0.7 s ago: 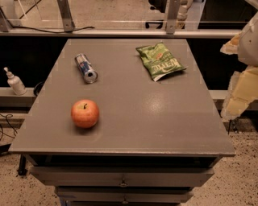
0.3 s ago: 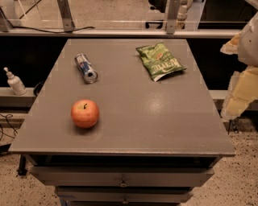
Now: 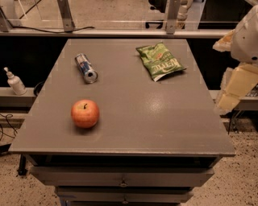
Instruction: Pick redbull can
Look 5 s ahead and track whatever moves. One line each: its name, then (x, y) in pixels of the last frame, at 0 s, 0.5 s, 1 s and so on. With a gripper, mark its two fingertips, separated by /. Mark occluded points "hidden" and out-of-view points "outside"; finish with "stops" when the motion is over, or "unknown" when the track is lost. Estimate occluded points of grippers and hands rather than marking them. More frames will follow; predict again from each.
robot gripper: (213, 47)/(218, 113) (189, 32)/(193, 94) (172, 22)/(173, 85) (155, 20)/(160, 84) (112, 38)/(137, 101) (73, 63)/(117, 117) (36, 72)/(97, 116) (17, 70)/(88, 107) (33, 66)/(99, 101) (56, 55)/(115, 90) (63, 45)/(116, 79)

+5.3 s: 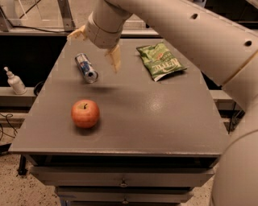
blue and silver Red Bull can: (86, 68) (86, 68) (86, 68) (86, 68) (86, 68) (85, 68) (81, 65) (78, 62) (74, 56) (73, 55) (78, 55)
robot gripper: (68, 38)/(117, 72) (65, 40)/(114, 69) (63, 42)/(111, 66) (62, 47)/(111, 65) (64, 58)/(108, 71) (65, 65)/(102, 73) (68, 64)/(93, 68) (69, 62)/(86, 63) (65, 56)/(83, 57) (65, 51)/(82, 59) (70, 47)/(86, 63)

